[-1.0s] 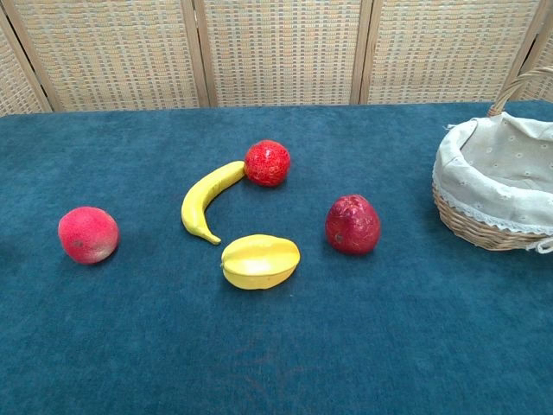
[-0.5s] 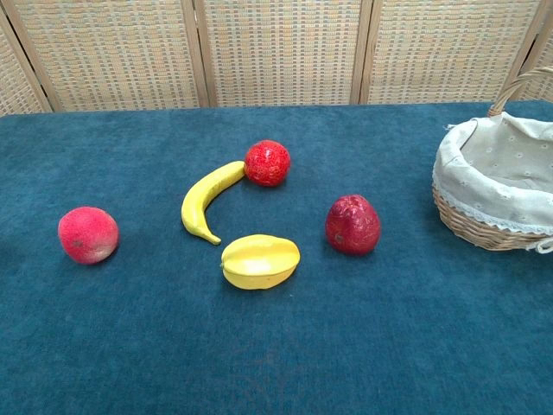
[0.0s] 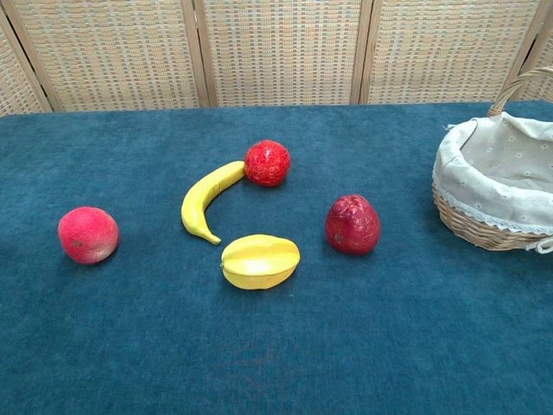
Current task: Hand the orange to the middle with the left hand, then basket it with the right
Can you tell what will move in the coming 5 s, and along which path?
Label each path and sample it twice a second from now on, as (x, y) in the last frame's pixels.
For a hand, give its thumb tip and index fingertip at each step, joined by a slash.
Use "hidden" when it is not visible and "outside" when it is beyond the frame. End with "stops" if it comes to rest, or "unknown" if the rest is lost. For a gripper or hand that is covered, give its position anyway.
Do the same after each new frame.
orange: hidden hidden (0, 159) (156, 138) (234, 195) (249, 216) (248, 216) (246, 217) (246, 217) (245, 217) (244, 202)
left robot hand: outside outside (0, 189)/(17, 140) (155, 167)/(187, 116) (220, 217)/(268, 143) (205, 176)/(251, 87) outside outside outside outside outside
right robot hand: outside outside outside outside outside outside outside outside (315, 137)/(247, 54) (272, 221)/(209, 159) (260, 222)/(220, 188)

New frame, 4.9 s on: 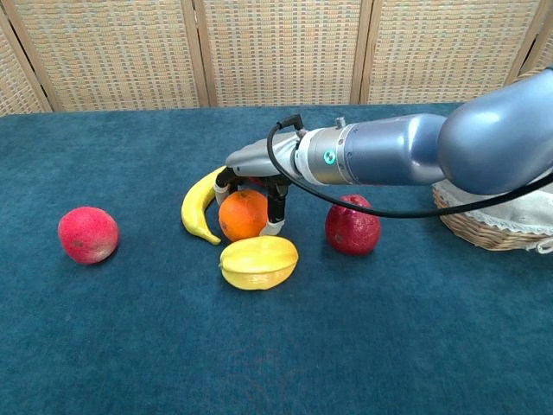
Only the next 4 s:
orange: (245, 216) (238, 144) (421, 55) hidden hidden (547, 143) (514, 175) (490, 199) (490, 200)
yellow starfruit: (258, 262) (275, 282) (276, 287) stops
right robot hand: (262, 236)/(221, 204) (251, 168)/(214, 124) outside outside outside outside outside outside outside

